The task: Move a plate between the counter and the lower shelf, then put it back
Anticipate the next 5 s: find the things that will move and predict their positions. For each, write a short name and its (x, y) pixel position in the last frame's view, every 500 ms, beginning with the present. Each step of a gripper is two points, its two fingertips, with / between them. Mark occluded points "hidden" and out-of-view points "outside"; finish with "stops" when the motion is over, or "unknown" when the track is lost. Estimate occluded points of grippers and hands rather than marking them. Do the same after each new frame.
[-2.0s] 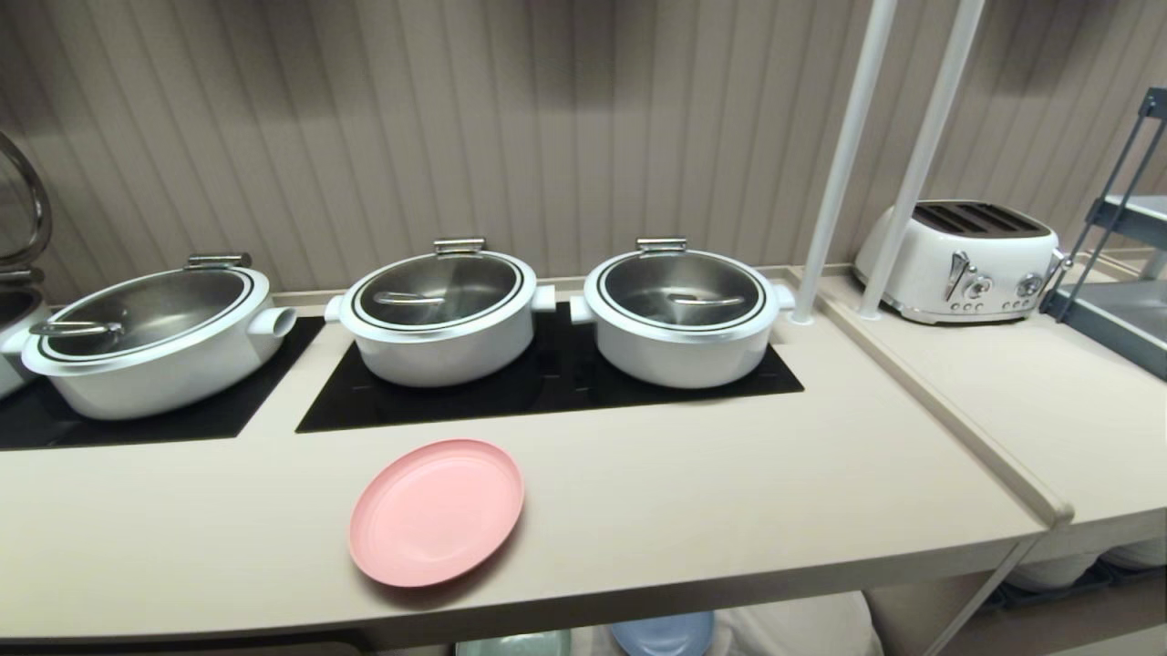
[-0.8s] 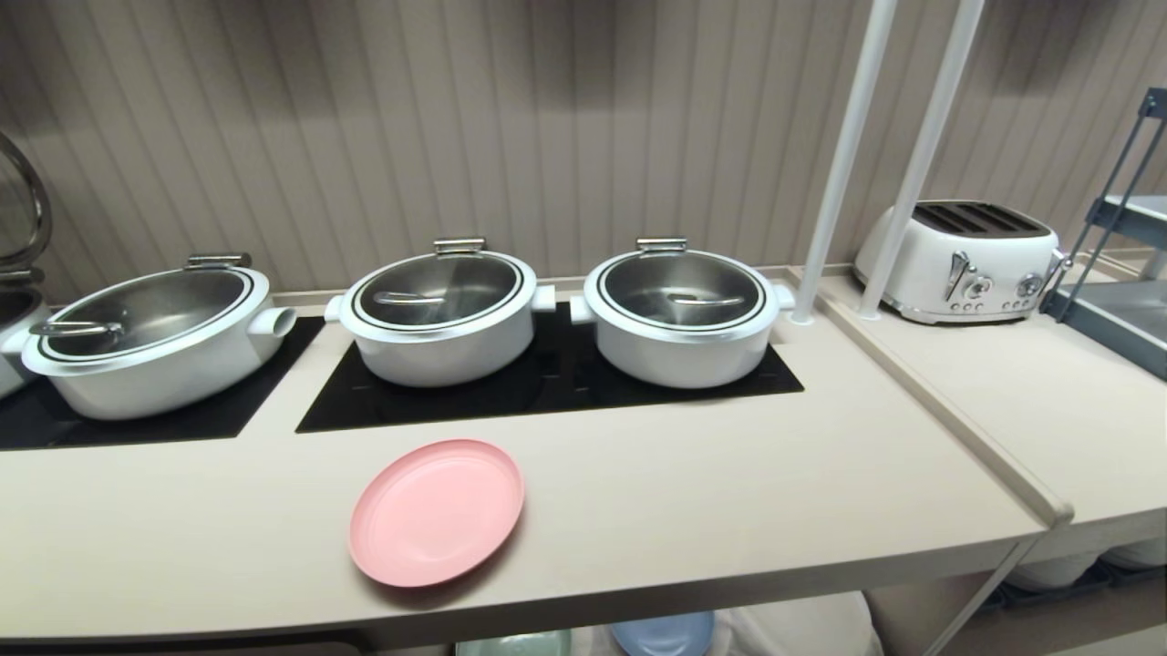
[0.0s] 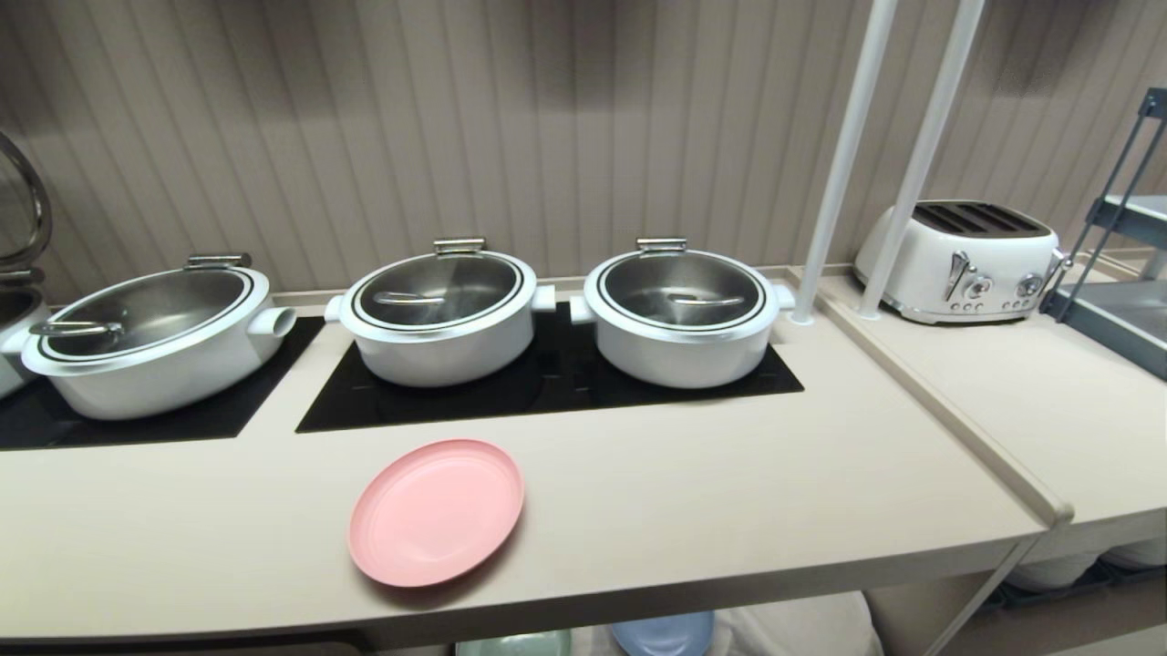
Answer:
robot's left gripper: outside outside outside (27, 482)/(32, 483) (161, 420)/(165, 420) (232, 432)/(236, 431) (292, 448)/(295, 447) (306, 471)/(309, 470) (292, 508)/(342, 487) (280, 501)/(357, 477) (287, 505)/(369, 492)

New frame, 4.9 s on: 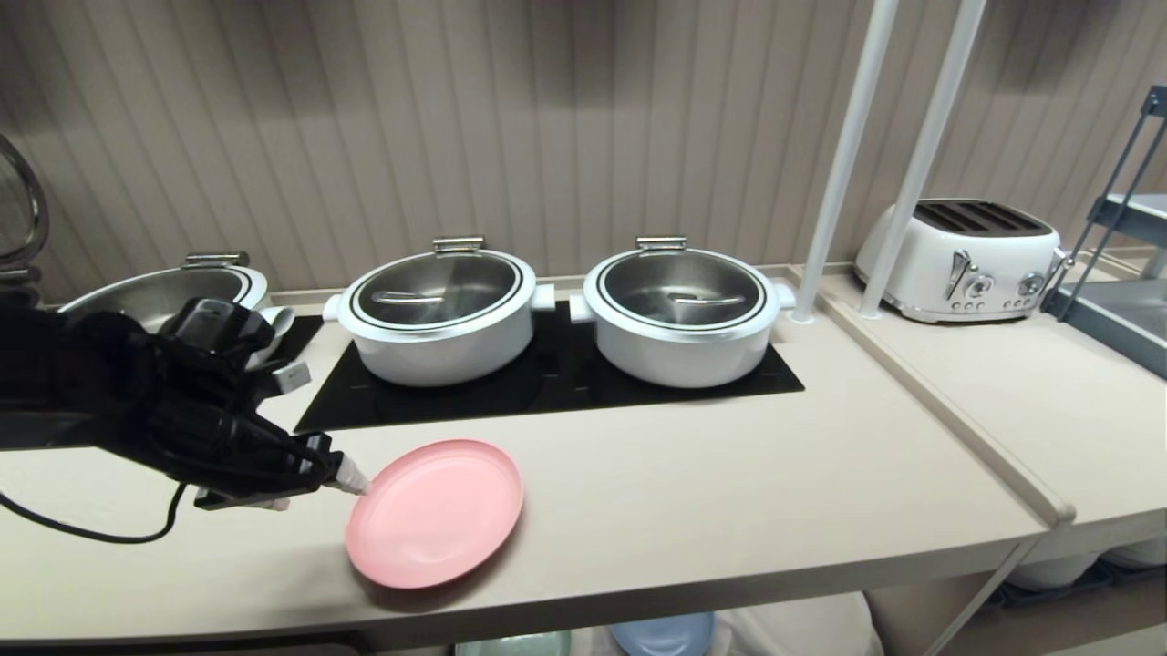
pink plate: (436, 514) (436, 514) (436, 514) (436, 514) (436, 514) (436, 514) (436, 514) (432, 518) (427, 527) (415, 557) (395, 595)
robot's left gripper: (285, 505)/(367, 489) (311, 488)/(388, 481) (317, 493)/(393, 493) (322, 500)/(398, 500) (323, 504)/(399, 504) (320, 511)/(396, 510) (333, 511)/(384, 511) (357, 511)/(361, 511) (350, 517)/(354, 517) (328, 547)/(333, 546) (297, 595)/(302, 594)

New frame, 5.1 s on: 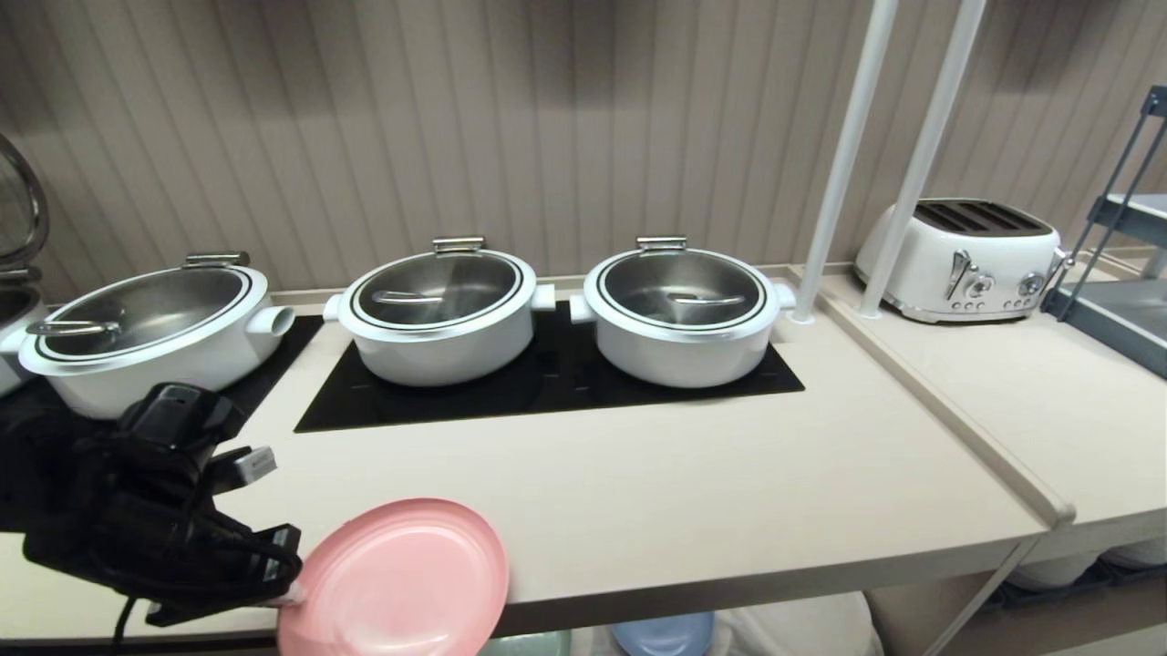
pink plate: (392, 600) (374, 647) (363, 654) (358, 654) stops
robot's left gripper: (293, 600)/(298, 598) outside outside outside outside outside outside outside outside stops

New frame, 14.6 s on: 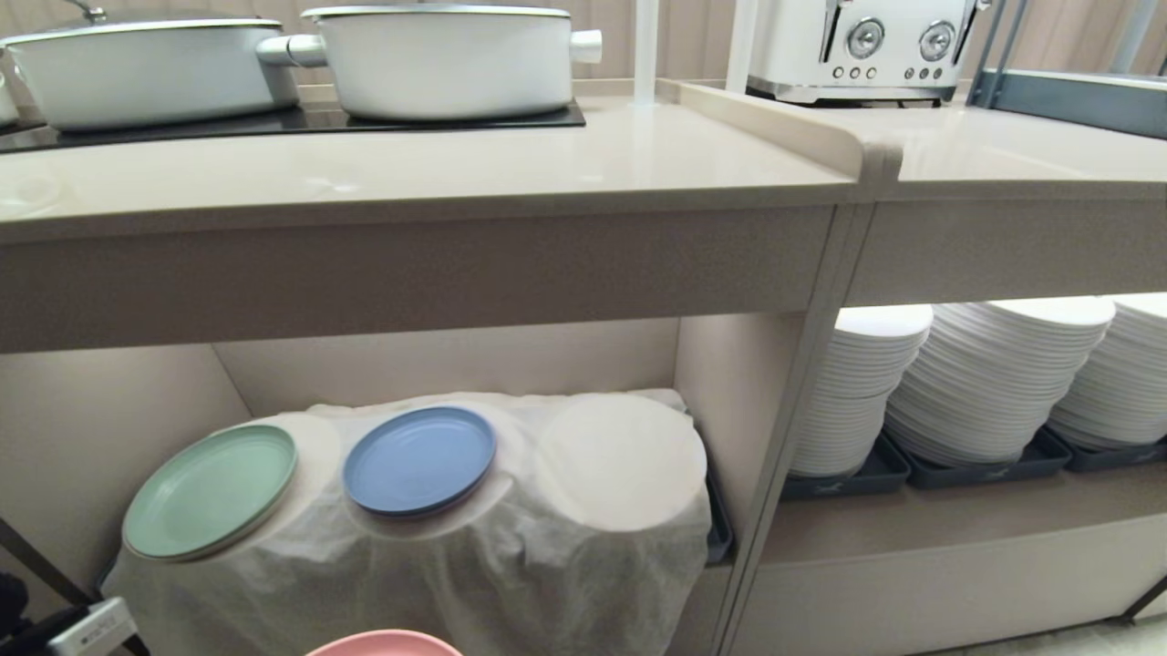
pink plate: (365, 654) (369, 654) (373, 654) (378, 654) (387, 642) (398, 607) (422, 580) (467, 562) (510, 542) (558, 536) (576, 517)
robot's left gripper: outside outside outside outside outside (284, 638)/(289, 636) (309, 602)/(314, 600) (363, 572)/(367, 570) (410, 559)/(414, 556) (464, 554)/(468, 551) (489, 543)/(493, 540)

